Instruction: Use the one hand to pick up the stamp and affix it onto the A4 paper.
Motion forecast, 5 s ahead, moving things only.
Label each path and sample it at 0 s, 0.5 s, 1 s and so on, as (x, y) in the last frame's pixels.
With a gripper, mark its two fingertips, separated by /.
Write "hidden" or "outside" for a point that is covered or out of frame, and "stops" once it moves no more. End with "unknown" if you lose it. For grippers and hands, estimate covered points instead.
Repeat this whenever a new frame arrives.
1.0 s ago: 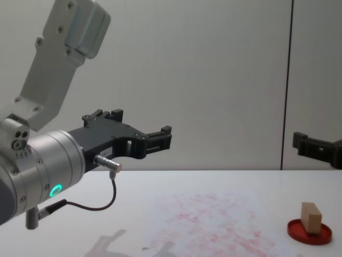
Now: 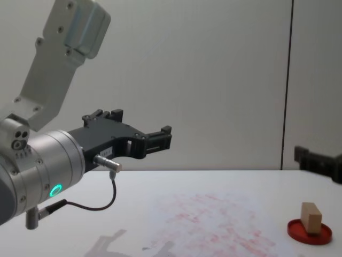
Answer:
wooden stamp: (311, 218) (311, 218) (311, 218) (311, 218) (311, 218) (311, 218) (311, 218) (311, 218) (311, 217) (310, 216) (307, 209)
robot's right gripper: (295, 157)/outside (304, 192)/outside (298, 180)/(336, 168) (286, 173)/(321, 162) (287, 181)/(320, 169) (288, 190)/(321, 177) (286, 203)/(318, 188) (288, 209)/(320, 195) (285, 217)/(314, 204) (296, 212)/(311, 205) (303, 209)/(310, 205)

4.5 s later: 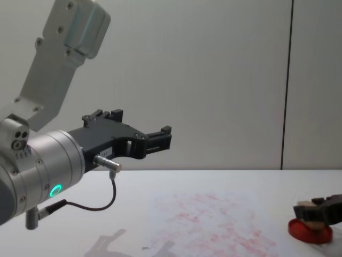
wooden stamp: (310, 216) (307, 209) (303, 202) (289, 210) (274, 223) (258, 235) (255, 238) (267, 207) (290, 195) (302, 208) (314, 221)
round red ink pad: (310, 231) (311, 231) (312, 231) (312, 231) (312, 231) (312, 231) (312, 231) (312, 231) (312, 231) (315, 232) (317, 233)
robot's right gripper: (296, 212)/(311, 205) (303, 209)/(310, 205) (293, 194)/(301, 190) (266, 182)/(273, 178) (246, 209)/(252, 204) (242, 231)/(247, 225) (242, 234)/(248, 227) (254, 201)/(260, 196) (279, 188)/(285, 184) (295, 206)/(300, 201) (304, 217)/(309, 212)

